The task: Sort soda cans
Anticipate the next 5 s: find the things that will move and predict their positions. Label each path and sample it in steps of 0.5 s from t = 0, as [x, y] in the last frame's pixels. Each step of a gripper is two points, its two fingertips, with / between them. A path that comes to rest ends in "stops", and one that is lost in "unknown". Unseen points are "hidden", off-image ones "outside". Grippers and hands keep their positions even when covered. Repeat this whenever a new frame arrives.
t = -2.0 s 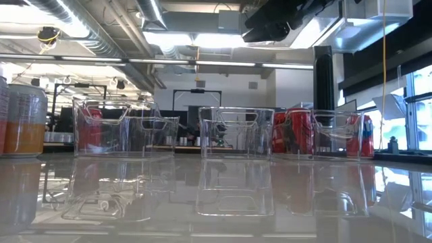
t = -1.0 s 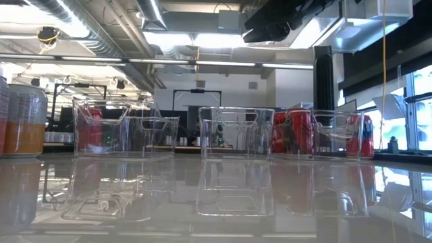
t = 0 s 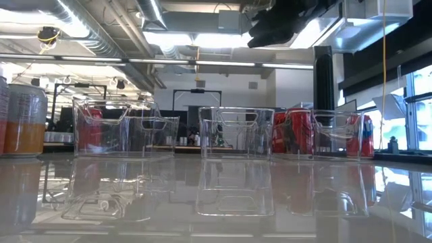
red soda can: hidden [149, 42] [163, 68] [180, 100] [188, 115] [189, 119] [185, 120] stops
robot's left gripper: outside [142, 42]/[148, 23] [162, 95]/[169, 91] [179, 108]/[189, 105] [183, 113]/[194, 111] [185, 114]/[196, 109] [172, 62]/[186, 50] [131, 55]/[150, 63] [108, 83]/[124, 93] [94, 98]/[100, 108] [87, 109]/[80, 115]
robot's right gripper: [251, 35]/[250, 47] [263, 57]/[264, 65] [271, 65]/[272, 73] [271, 66]/[271, 73] [271, 66]/[271, 73] [271, 65]/[271, 72] [266, 62]/[267, 69] [261, 58]/[263, 64] [251, 71]/[256, 72] [247, 91]/[249, 89] [246, 90]/[248, 89]

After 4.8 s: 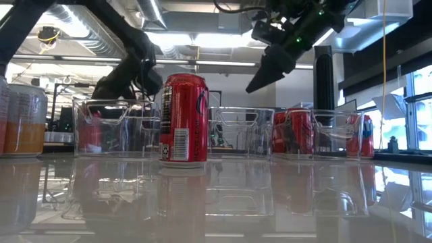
red soda can: [90, 131] [90, 131] [91, 131] [92, 131] [95, 115] [132, 78] [179, 40] [233, 35] [262, 67] [270, 73] [278, 96]
robot's left gripper: [90, 105]/[86, 114] [88, 116]/[77, 120] [93, 119]/[85, 126] [90, 118]/[83, 125] [92, 101]/[86, 107] [118, 63]/[117, 71] [176, 33]/[178, 29] [215, 42]/[219, 35] [243, 76]/[250, 72] [260, 67]/[271, 61] [266, 90]/[279, 87]
robot's right gripper: [247, 91]/[249, 90] [245, 88]/[247, 89] [245, 88]/[247, 89] [245, 88]/[247, 89] [248, 77]/[251, 77] [254, 51]/[259, 51] [262, 21]/[267, 37] [295, 8]/[289, 32] [304, 60]/[304, 62] [307, 94]/[307, 94] [308, 106]/[308, 106]

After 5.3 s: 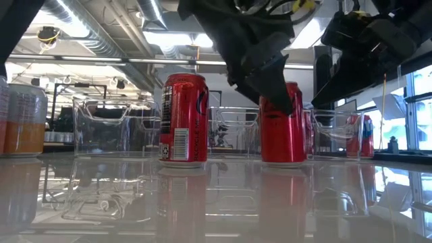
red soda can: [282, 125] [282, 125] [285, 115] [284, 117] [283, 118] [283, 121] [282, 123] [282, 125] [282, 125] [286, 119] [299, 93]
robot's left gripper: [273, 111]/[288, 112] [274, 112]/[289, 112] [275, 102]/[290, 101] [275, 102]/[290, 100] [271, 109]/[286, 109] [271, 110]/[290, 109] [250, 84]/[264, 77] [220, 65]/[228, 66] [210, 60]/[219, 67] [201, 63]/[206, 72] [193, 62]/[197, 71]
robot's right gripper: [315, 104]/[315, 104] [317, 101]/[316, 102] [297, 52]/[294, 70] [294, 45]/[292, 68] [299, 55]/[296, 73] [299, 56]/[296, 74] [296, 49]/[293, 70] [271, 78]/[277, 89] [267, 104]/[276, 110] [270, 90]/[276, 96] [286, 38]/[297, 39]

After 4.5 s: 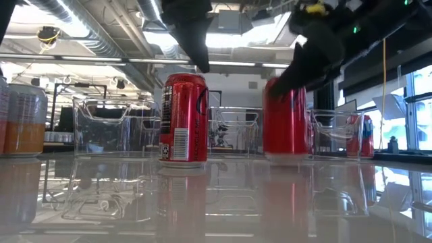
red soda can: [286, 119] [299, 93] [311, 76] [312, 101] [315, 124] [311, 130] [310, 133] stops
robot's left gripper: [201, 63]/[206, 72] [193, 62]/[197, 71] [193, 61]/[196, 70] [195, 61]/[197, 70] [195, 61]/[198, 70] [195, 61]/[197, 70] [194, 61]/[197, 70] [190, 46]/[195, 49] [161, 25]/[163, 23] [142, 57]/[146, 48] [154, 96]/[161, 87]
robot's right gripper: [270, 90]/[276, 96] [286, 38]/[297, 39] [297, 73]/[312, 70] [299, 92]/[315, 91] [299, 114]/[315, 113] [296, 118]/[314, 117] [295, 119]/[315, 117] [286, 83]/[302, 88] [256, 24]/[260, 44] [224, 25]/[224, 51] [204, 47]/[204, 70]

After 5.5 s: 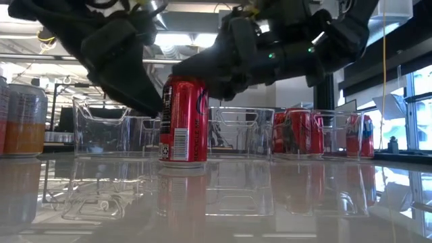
red soda can: [184, 120] [189, 115] [193, 111] [256, 58] [303, 61] [317, 91] [324, 107] [330, 120] [335, 133] stops
robot's left gripper: [157, 116]/[163, 110] [163, 115]/[170, 108] [163, 116]/[170, 108] [162, 117]/[171, 108] [162, 116]/[171, 108] [162, 116]/[171, 108] [164, 117]/[174, 109] [164, 117]/[175, 109] stops
robot's right gripper: [173, 71]/[178, 89] [169, 96]/[175, 111] [177, 83]/[183, 96] [242, 41]/[249, 49] [287, 52]/[298, 49] [301, 88]/[318, 84] [307, 108]/[326, 108] [309, 113]/[328, 113] [315, 124]/[333, 123] [314, 126]/[336, 125] [308, 108]/[328, 106]

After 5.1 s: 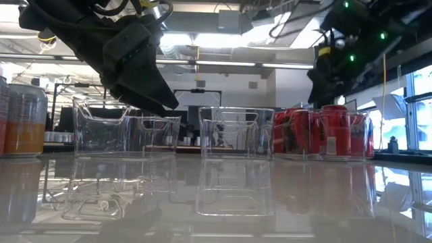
robot's right gripper: [309, 101]/[328, 98] [296, 77]/[314, 79] [313, 94]/[332, 93] [330, 104]/[346, 96] [342, 114]/[347, 103] [350, 117]/[348, 106] [364, 125]/[355, 114] [366, 127]/[358, 117] [367, 128]/[359, 120] [369, 129]/[362, 123] [371, 129]/[363, 124]

